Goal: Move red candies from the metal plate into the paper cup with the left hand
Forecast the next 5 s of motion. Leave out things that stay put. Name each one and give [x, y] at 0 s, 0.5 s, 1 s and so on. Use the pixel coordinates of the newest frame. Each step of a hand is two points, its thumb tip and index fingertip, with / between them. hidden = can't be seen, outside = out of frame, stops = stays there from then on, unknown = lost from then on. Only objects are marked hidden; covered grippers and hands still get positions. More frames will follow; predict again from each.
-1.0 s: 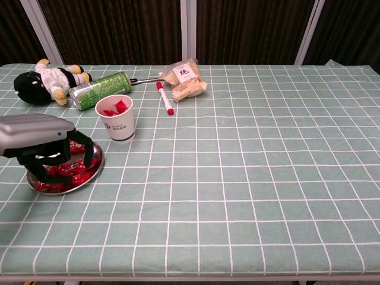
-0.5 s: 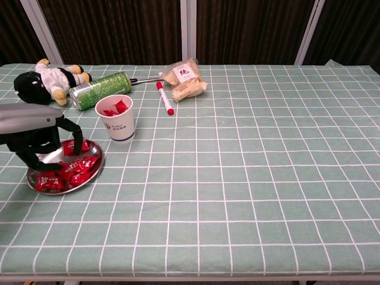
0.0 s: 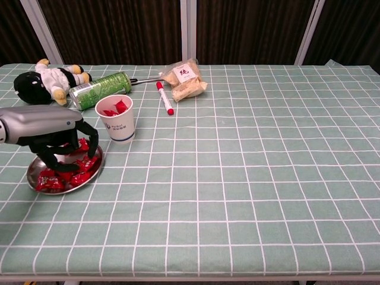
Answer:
red wrapped candy: [86, 163] [82, 164] [69, 162] [69, 161] [72, 161] [77, 160] [79, 157] [80, 158] [81, 157] [75, 125] [77, 95]
red wrapped candy: [67, 170] [65, 169] [57, 167] stops
left robot hand: [78, 167]/[90, 157] [75, 173]/[86, 163] [58, 166]/[71, 157] [60, 160]/[73, 148] [62, 161]/[76, 144] [67, 166]/[84, 147] [68, 166]/[85, 146] [70, 167]/[87, 148] [71, 164]/[83, 152] [69, 131]/[76, 119] [72, 100]/[78, 88]

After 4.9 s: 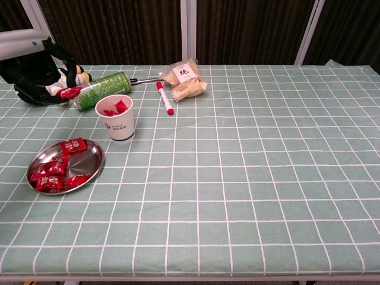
red wrapped candy: [69, 93] [105, 102] [110, 106] stops
red wrapped candy: [57, 166] [57, 166] [57, 166] [57, 166] [57, 165] [60, 164] [64, 163] [62, 161] [62, 146] [74, 94] [100, 102]
left robot hand: [66, 99]/[71, 86] [99, 103]/[106, 93] [78, 96]/[99, 73] [43, 141]/[56, 128] [49, 166]/[64, 149] [52, 168]/[67, 151] [59, 170]/[72, 155] [57, 167]/[68, 155] [57, 151]/[67, 140] [70, 99]/[78, 87] [95, 106]/[105, 93]

